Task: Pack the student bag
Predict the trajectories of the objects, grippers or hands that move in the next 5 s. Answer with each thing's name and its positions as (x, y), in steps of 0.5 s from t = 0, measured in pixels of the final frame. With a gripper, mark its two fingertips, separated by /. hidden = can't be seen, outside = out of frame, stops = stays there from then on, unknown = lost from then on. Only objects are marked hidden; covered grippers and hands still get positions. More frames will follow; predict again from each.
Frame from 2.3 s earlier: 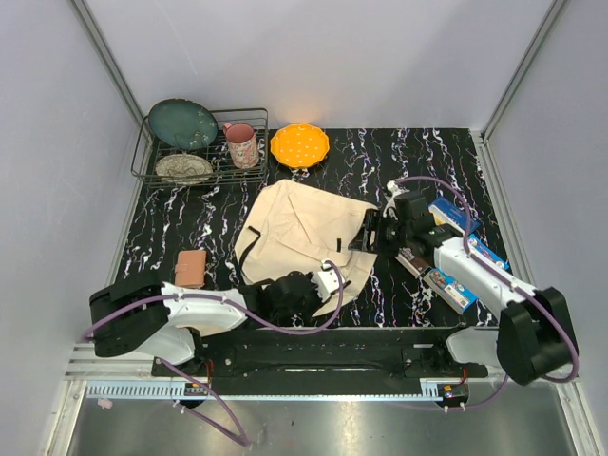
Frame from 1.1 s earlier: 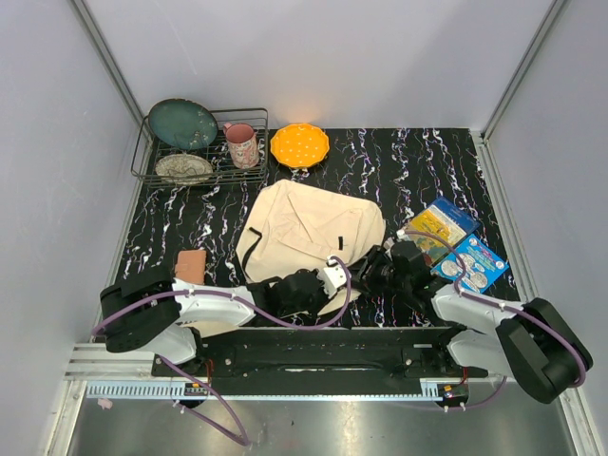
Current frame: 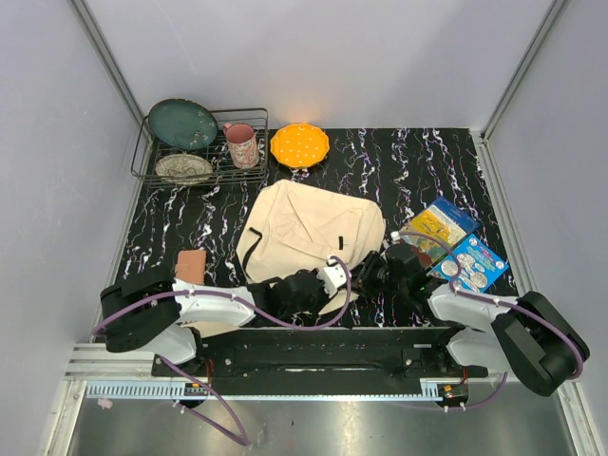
robot's left gripper: (333, 294)/(334, 294) (333, 294)/(334, 294) (334, 295)/(334, 295) (334, 293)/(335, 293) (332, 294)/(332, 294) (333, 304)/(333, 304) (331, 300)/(346, 327) (316, 278)/(336, 303) (307, 289)/(323, 316) (322, 295)/(323, 297) (337, 288)/(345, 301)
robot's right gripper: (338, 280)/(341, 284) (339, 284)/(343, 286) (341, 284)/(341, 284) (342, 275)/(342, 275) (347, 270)/(347, 270) (364, 261)/(364, 261) (358, 260)/(375, 268) (352, 282)/(369, 293) (347, 293)/(364, 304) (351, 297)/(367, 308) (349, 286)/(366, 298)

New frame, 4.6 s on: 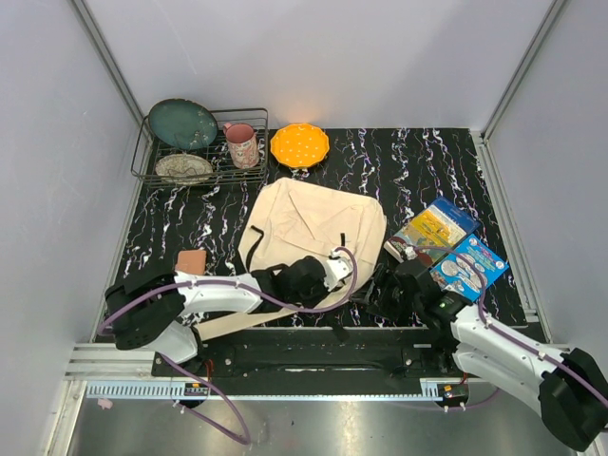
beige backpack: (313, 240) (315, 242) (315, 242) (316, 243) (320, 246) (309, 233) (311, 233) (313, 233) (315, 233) (315, 233) (317, 227)
robot's left gripper: (325, 295)/(325, 296) (339, 287)/(347, 300) (334, 288)/(341, 299) (329, 288)/(336, 299) (335, 295)/(335, 296) (328, 277)/(328, 277) (335, 254)/(335, 255) (345, 244)/(345, 244) (344, 245)/(345, 246) (344, 247)/(345, 247) (335, 243)/(335, 243)
robot's right gripper: (351, 298)/(367, 309) (350, 285)/(367, 296) (351, 287)/(364, 296) (357, 294)/(358, 295) (364, 295)/(366, 297) (357, 267)/(362, 269) (362, 261)/(380, 271) (345, 266)/(361, 278) (339, 257)/(352, 269) (335, 268)/(351, 280) (358, 266)/(358, 266)

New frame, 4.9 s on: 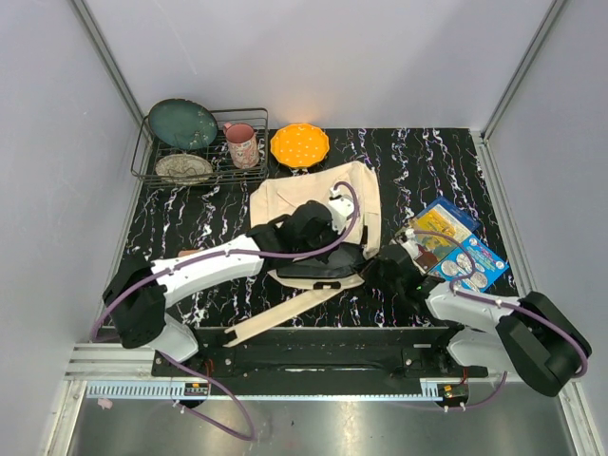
beige backpack: (317, 228) (317, 223) (315, 223) (315, 227) (314, 231) (313, 234) (311, 231) (311, 231) (301, 228) (295, 226) (289, 226)
bright blue book with speech bubbles: (465, 273) (465, 273) (465, 273) (465, 273) (465, 273) (465, 273) (465, 273) (459, 259) (442, 247) (430, 239) (430, 238)
yellow illustrated book: (431, 240) (431, 240) (431, 240) (431, 240) (431, 240) (431, 240) (431, 240) (425, 236) (407, 223) (395, 215) (389, 214)
dark blue book: (442, 230) (442, 230) (442, 230) (442, 230) (442, 230) (442, 230) (442, 230) (434, 223) (416, 210) (405, 202) (401, 201)
robot's left gripper: (336, 245)/(336, 245) (321, 211)/(321, 211) (305, 190)/(305, 190) (325, 177)/(325, 178) (325, 186)/(329, 190) (363, 179)/(380, 203) (425, 236)/(433, 258) (430, 230)/(439, 252) (418, 232)/(432, 250) (412, 223)/(429, 236) (403, 223)/(427, 237)
robot's right gripper: (355, 267)/(355, 267) (363, 261)/(363, 261) (367, 259)/(367, 259) (358, 236)/(378, 247) (429, 237)/(449, 262) (476, 249)/(491, 280) (479, 275)/(488, 307) (471, 247)/(481, 275) (444, 231)/(455, 254) (442, 232)/(451, 253) (443, 246)/(453, 270)

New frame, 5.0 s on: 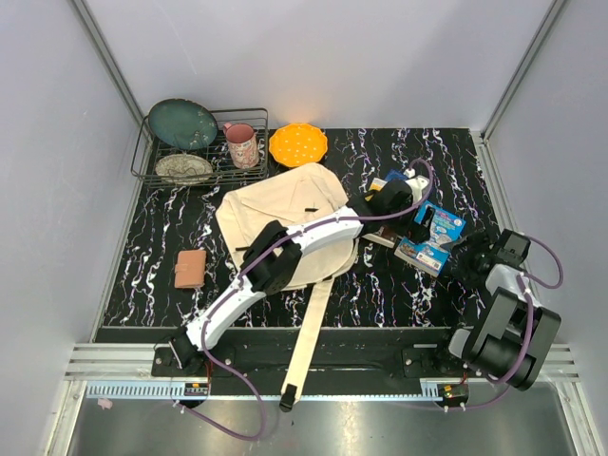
bright blue book with speech bubbles: (430, 238) (432, 238) (431, 235) (432, 238) (435, 241) (438, 246) (436, 239) (434, 233) (429, 212) (424, 210) (420, 215)
robot's left gripper: (403, 223)/(426, 237) (408, 231)/(428, 245) (409, 231)/(425, 242) (411, 233)/(411, 233) (413, 233)/(425, 241) (419, 242)/(423, 244) (432, 258)/(438, 261) (429, 267)/(429, 267) (430, 233)/(431, 234) (424, 238)/(424, 238) (414, 243)/(414, 243)
robot's right gripper: (442, 246)/(453, 271) (440, 241)/(449, 265) (440, 241)/(446, 258) (439, 249)/(444, 260) (438, 251)/(443, 265) (440, 258)/(447, 273) (438, 254)/(445, 269) (443, 247)/(454, 269) (449, 226)/(460, 250) (436, 221)/(442, 242) (437, 226)/(444, 247)

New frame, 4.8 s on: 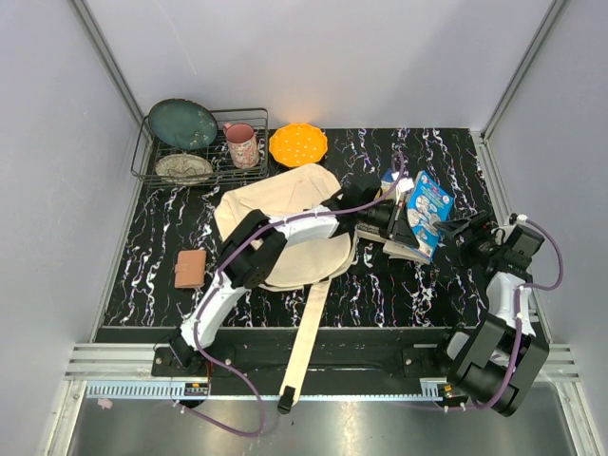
bright blue book with speech bubbles: (423, 217) (416, 213) (410, 210) (408, 209) (412, 208) (409, 202) (397, 196) (390, 198) (376, 203) (355, 200) (336, 190)
robot's left gripper: (418, 244)/(418, 244) (413, 236)/(413, 236) (412, 235)/(412, 235) (410, 235)/(410, 235) (403, 234)/(413, 235) (367, 202)/(386, 209) (368, 199)/(385, 203) (374, 190)/(380, 195) (372, 190)/(373, 190) (336, 186)/(340, 186) (322, 184)/(325, 182)
robot's right gripper: (436, 224)/(442, 246) (431, 226)/(439, 247) (421, 217)/(427, 236) (419, 217)/(422, 224) (424, 220)/(425, 223) (429, 205)/(430, 207) (414, 196)/(414, 197) (411, 200)/(410, 201) (401, 205)/(401, 206) (397, 211)/(402, 225) (371, 224)/(375, 238)

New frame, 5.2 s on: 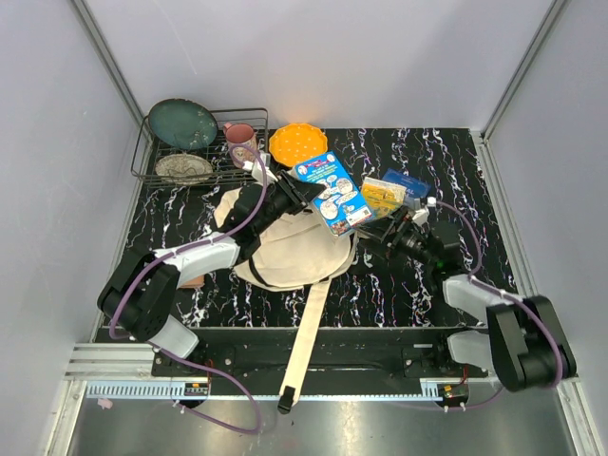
beige backpack: (287, 227) (287, 227) (287, 227) (287, 227) (287, 227) (287, 227) (287, 227) (287, 228) (288, 231) (307, 234) (320, 236)
bright blue book with speech bubbles: (333, 194) (329, 200) (338, 202) (389, 201) (399, 222) (399, 226) (391, 235) (382, 243) (362, 256) (348, 252) (345, 248)
robot's left gripper: (320, 188)/(324, 186) (319, 194)/(322, 191) (309, 209)/(329, 205) (319, 237)/(343, 256) (326, 250)/(345, 271) (329, 257)/(331, 259) (327, 248)/(330, 252) (322, 239)/(322, 239) (320, 202)/(320, 202) (330, 195)/(330, 195) (344, 200)/(344, 200)
robot's right gripper: (356, 226)/(360, 240) (342, 220)/(342, 226) (347, 223)/(348, 226) (393, 222)/(396, 226) (402, 236)/(406, 240) (404, 241)/(408, 244) (400, 244)/(404, 247) (392, 258)/(396, 261) (376, 273)/(378, 275) (362, 268)/(364, 272) (351, 257)/(353, 261)

